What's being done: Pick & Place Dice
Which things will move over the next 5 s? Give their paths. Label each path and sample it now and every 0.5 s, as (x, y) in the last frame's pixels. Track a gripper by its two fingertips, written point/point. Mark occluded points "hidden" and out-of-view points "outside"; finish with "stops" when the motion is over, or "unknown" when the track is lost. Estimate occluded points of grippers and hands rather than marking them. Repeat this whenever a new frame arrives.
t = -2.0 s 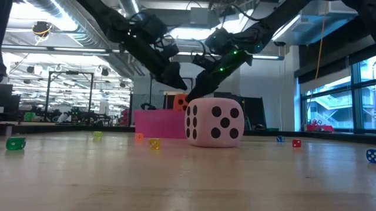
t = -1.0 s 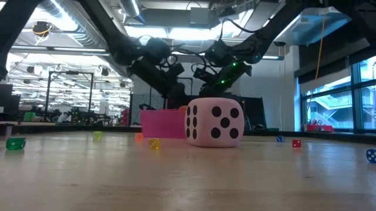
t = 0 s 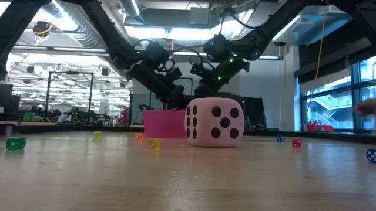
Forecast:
robot's left gripper: (178, 108)/(185, 110) (178, 108)/(185, 110) (177, 108)/(185, 110) (177, 97)/(184, 98) (185, 100)/(185, 106) (184, 107)/(183, 117) (182, 99)/(183, 110) (188, 91)/(190, 101) (167, 53)/(168, 55) (141, 44)/(140, 40) (141, 44)/(139, 40)
robot's right gripper: (188, 108)/(192, 101) (187, 109)/(191, 103) (190, 110)/(196, 103) (193, 100)/(199, 94) (199, 106)/(201, 104) (197, 105)/(199, 104) (197, 105)/(199, 103) (197, 105)/(198, 103) (204, 71)/(199, 77) (214, 87)/(200, 95) (216, 89)/(200, 98)

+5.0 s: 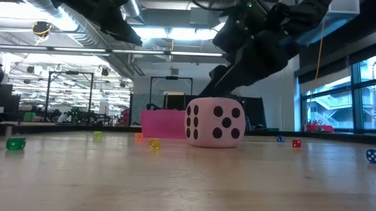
robot's right gripper: (216, 89)/(200, 98) (213, 104)/(199, 110) (212, 106)/(199, 106) (208, 103)/(200, 106) (209, 101)/(198, 104) (209, 102)/(198, 105) (206, 92)/(196, 101) (207, 93)/(196, 100) (209, 98)/(197, 101) (216, 101)/(201, 105) (223, 109)/(206, 112)

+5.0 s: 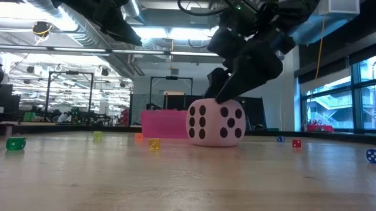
large pink die: (216, 122) (213, 119) (211, 115) (204, 109) (189, 93) (193, 95) (194, 107) (194, 119) (194, 123) stops
robot's left gripper: (140, 44)/(140, 41) (140, 44)/(140, 41) (140, 44)/(140, 41) (139, 46)/(138, 43) (145, 45)/(142, 40) (180, 63)/(182, 62) (186, 84)/(191, 84) (180, 101)/(185, 103) (177, 97)/(182, 99) (166, 76)/(170, 76) (122, 46)/(117, 32)
robot's right gripper: (223, 109)/(206, 112) (230, 116)/(210, 116) (233, 121)/(213, 113) (212, 102)/(196, 91) (184, 82)/(182, 69) (194, 94)/(194, 87) (191, 103)/(192, 94) (192, 106)/(193, 98) (192, 106)/(193, 98) (196, 113)/(197, 101) (193, 104)/(195, 92)

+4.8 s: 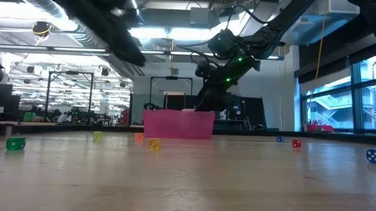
robot's left gripper: (141, 64)/(143, 60) (80, 32)/(62, 6) (41, 79)/(19, 59) (18, 78)/outside outside outside (4, 54)/outside outside outside outside outside
robot's right gripper: (195, 113)/(196, 101) (187, 93)/(190, 83) (197, 105)/(198, 96) (201, 108)/(202, 100) (200, 107)/(200, 98) (191, 98)/(193, 88) (185, 89)/(190, 80) (184, 89)/(188, 82) stops

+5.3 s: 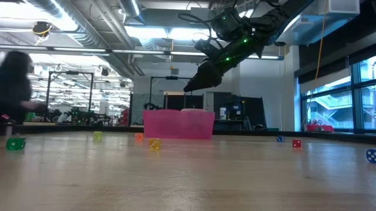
large orange die: hidden hidden hidden hidden hidden hidden hidden hidden (34, 72) (127, 79) (164, 97)
robot's left gripper: outside outside outside outside outside outside outside outside (39, 82)/(37, 66) (134, 77)/(135, 77) (162, 96)/(163, 101)

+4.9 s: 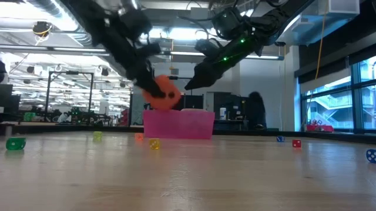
large pink die: (194, 123) (194, 123) (194, 123) (194, 123) (188, 123) (181, 123) stops
pink plastic container: (179, 124) (179, 124) (179, 124) (179, 124) (170, 124) (161, 124) stops
large orange die: (162, 94) (166, 103) (163, 103) (162, 103) (157, 108) (153, 111) (152, 115) (154, 121) stops
robot's left gripper: (162, 91)/(161, 96) (167, 100)/(170, 105) (163, 97)/(165, 101) (164, 96)/(164, 102) (160, 98)/(160, 104) (164, 95)/(165, 100) (155, 81)/(158, 87) (146, 101)/(144, 106) (150, 103)/(150, 113) (145, 84)/(142, 86) (125, 93)/(119, 88)
robot's right gripper: (186, 88)/(194, 82) (173, 72)/(184, 70) (170, 75)/(182, 73) (167, 77)/(180, 77) (158, 91)/(172, 88) (166, 101)/(179, 96) (174, 102)/(187, 94) (173, 87)/(183, 86) (174, 100)/(180, 100) (191, 99)/(193, 102) (225, 84)/(221, 90)

